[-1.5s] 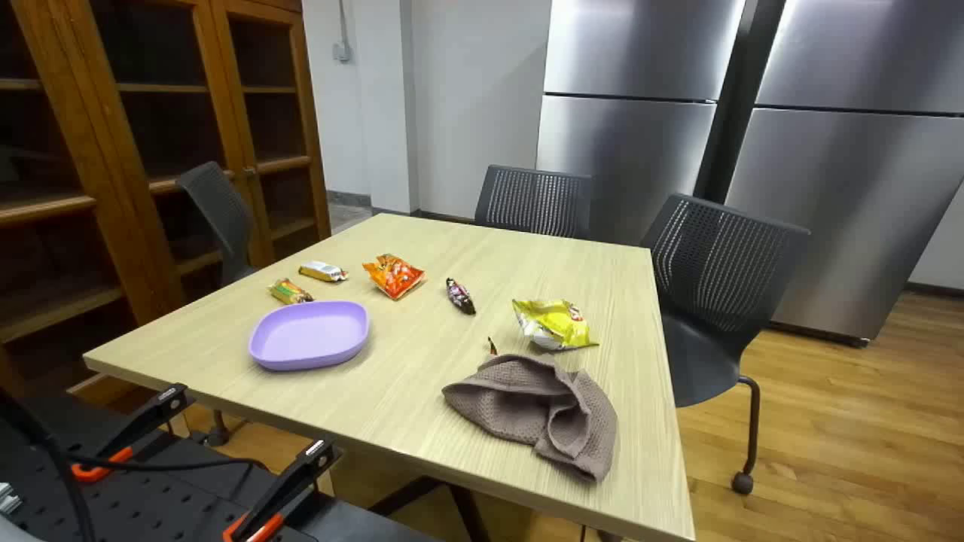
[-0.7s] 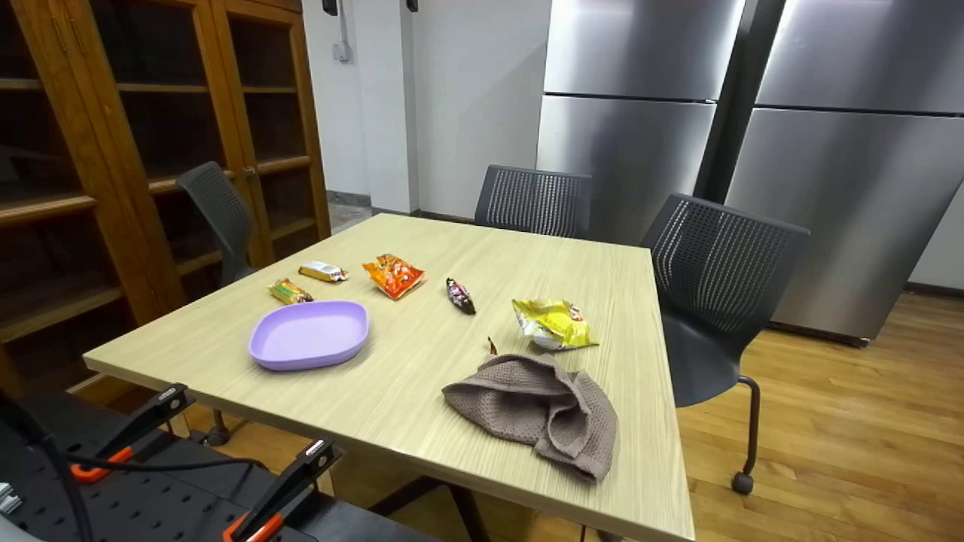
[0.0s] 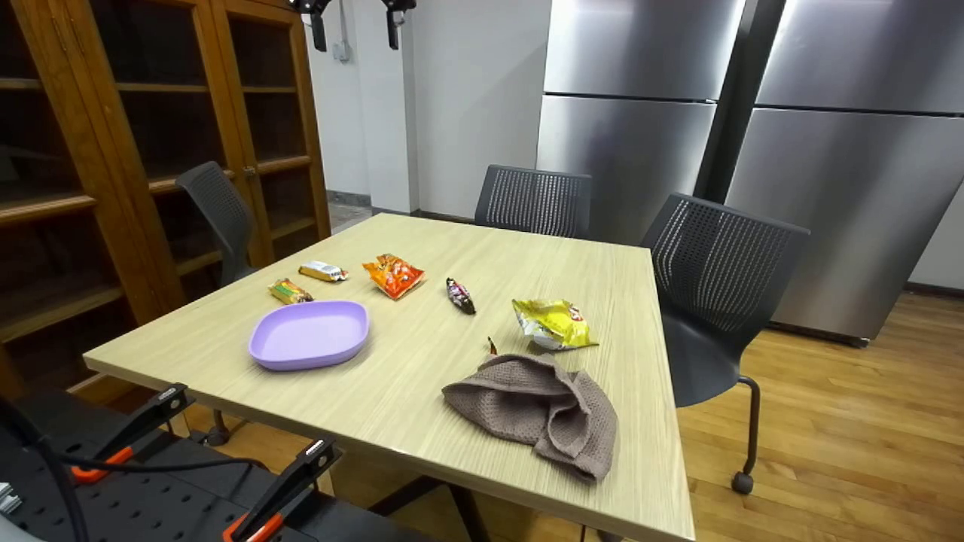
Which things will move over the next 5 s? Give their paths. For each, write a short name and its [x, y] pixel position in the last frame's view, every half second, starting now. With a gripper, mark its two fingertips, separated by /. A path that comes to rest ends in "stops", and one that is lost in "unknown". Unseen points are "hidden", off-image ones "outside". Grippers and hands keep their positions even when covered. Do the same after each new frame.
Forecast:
gripper: [396, 49]/[329, 51] [361, 73]/[300, 72] [343, 95]/[290, 91] [331, 118]/[284, 109] [329, 141]/[291, 129] [324, 160]/[295, 146] [320, 179]/[296, 163] [326, 193]/[304, 179] [327, 205]/[308, 191] [322, 223]/[307, 208] [324, 238]/[311, 223]

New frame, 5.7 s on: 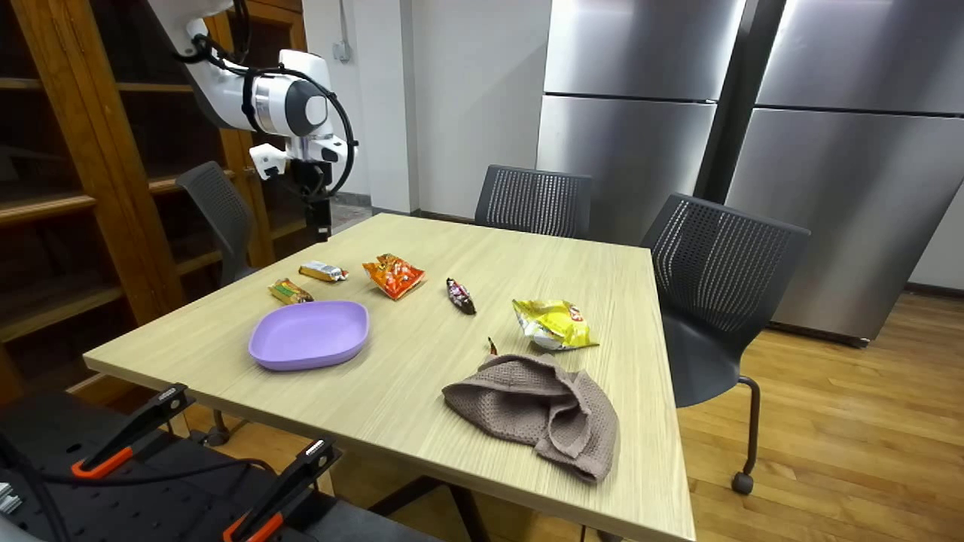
gripper: [324, 242]/[312, 227] [325, 253]/[313, 237] [326, 266]/[317, 250] [325, 268]/[320, 252] [320, 272]/[317, 255] [321, 277]/[318, 259] [322, 277]/[320, 260] [322, 275]/[321, 265] [321, 273]/[321, 265] [318, 266]/[318, 259] [313, 257]/[312, 251]

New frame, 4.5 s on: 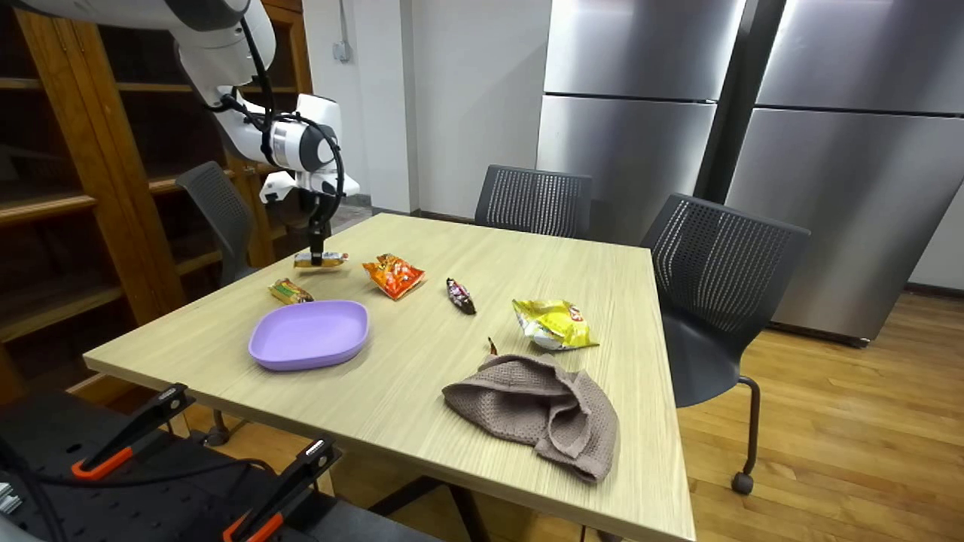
white and gold snack bar: [319, 260] [316, 257] [312, 253] [310, 257] [311, 271] [313, 283] [312, 296] [316, 306] [317, 313] [315, 319] [315, 321]
gripper: [318, 266]/[317, 258] [313, 256]/[312, 250] [310, 255]/[309, 249] [308, 262]/[307, 257] [309, 276]/[309, 270] [310, 290]/[310, 283] [307, 299]/[308, 292] [311, 312]/[312, 304] [313, 317]/[313, 308] [312, 322]/[311, 312] [313, 312]/[307, 293]

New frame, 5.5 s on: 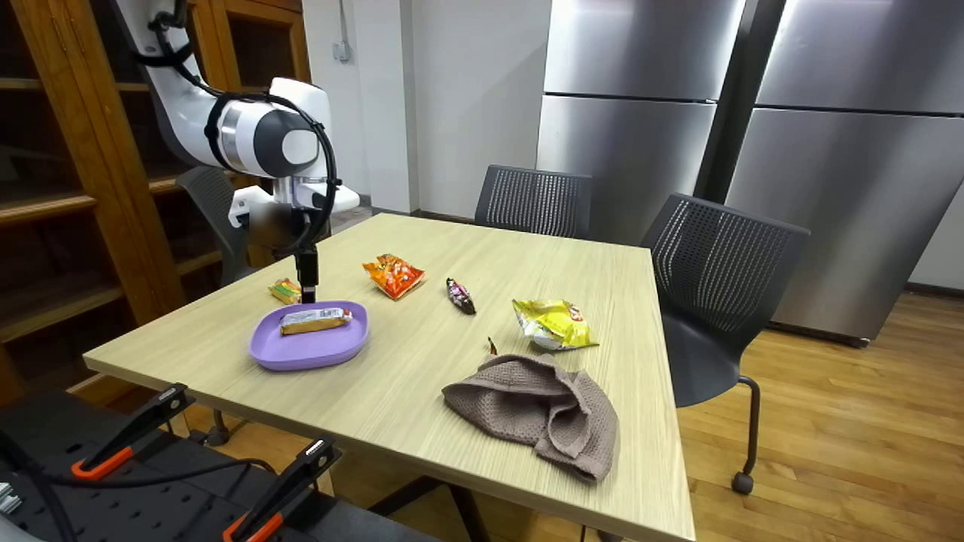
gripper: [310, 302]/[303, 282] [299, 290]/[292, 270] [280, 290]/[281, 270] [286, 297]/[291, 276] [292, 299]/[298, 277] [294, 297]/[300, 275] [293, 295]/[300, 273] [284, 293]/[292, 272] [283, 295]/[293, 273] [288, 297]/[298, 275] [291, 299]/[298, 284]

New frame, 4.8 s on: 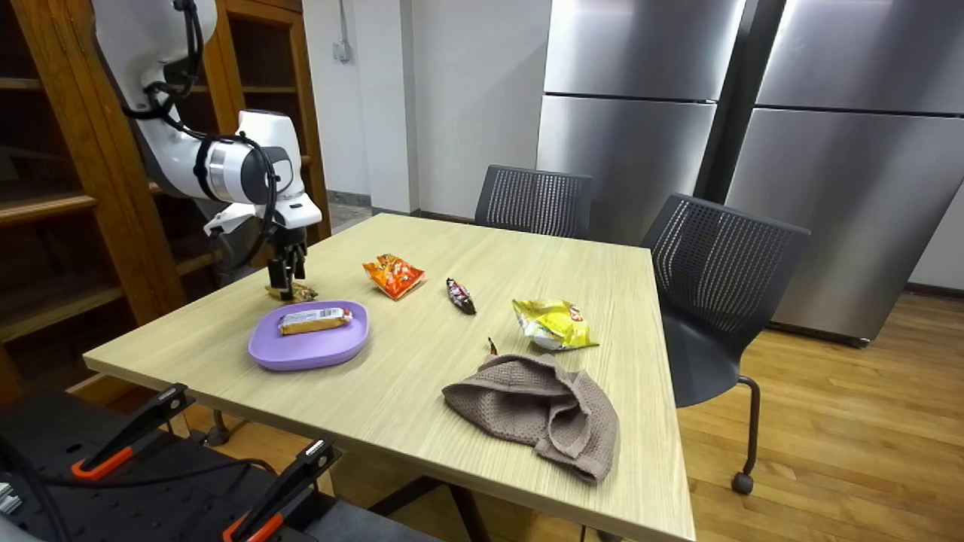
green and gold granola bar: [292, 292] [294, 292] [294, 288] [299, 278] [304, 276] [304, 285] [303, 297] [303, 308] [308, 316] stops
gripper: [289, 299]/[299, 278] [293, 298]/[297, 288] [293, 295]/[298, 285] [300, 284]/[303, 274] [306, 282]/[309, 274] [305, 288]/[308, 280] [304, 302]/[308, 294] [303, 315]/[308, 307] [309, 325]/[314, 317] stops

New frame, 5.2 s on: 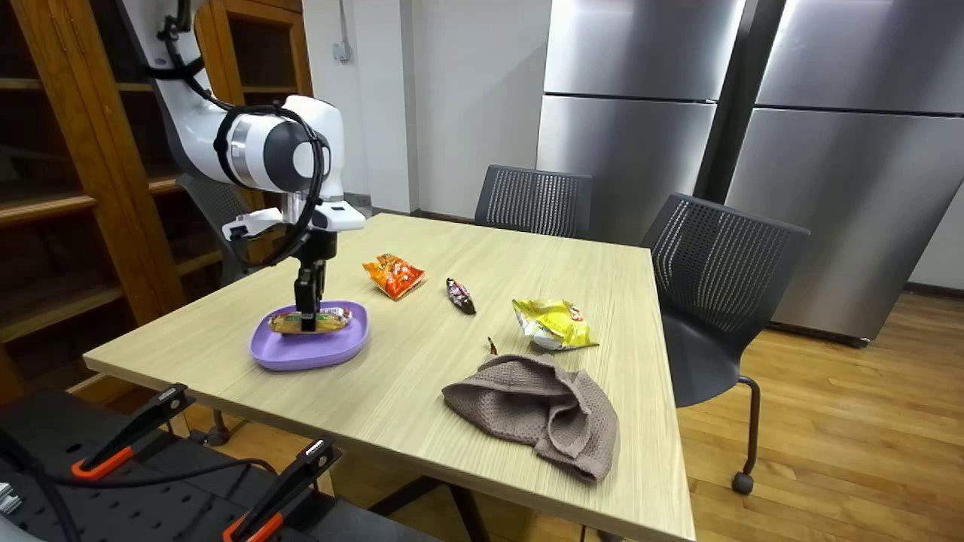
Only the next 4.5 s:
gripper: [309, 330]/[312, 321] [310, 328]/[313, 316] [311, 323]/[316, 304] [321, 314]/[325, 295] [345, 297]/[346, 278] [357, 286]/[353, 269] [357, 287]/[353, 270] [372, 288]/[368, 271] [403, 293]/[388, 276] [430, 293]/[405, 279]

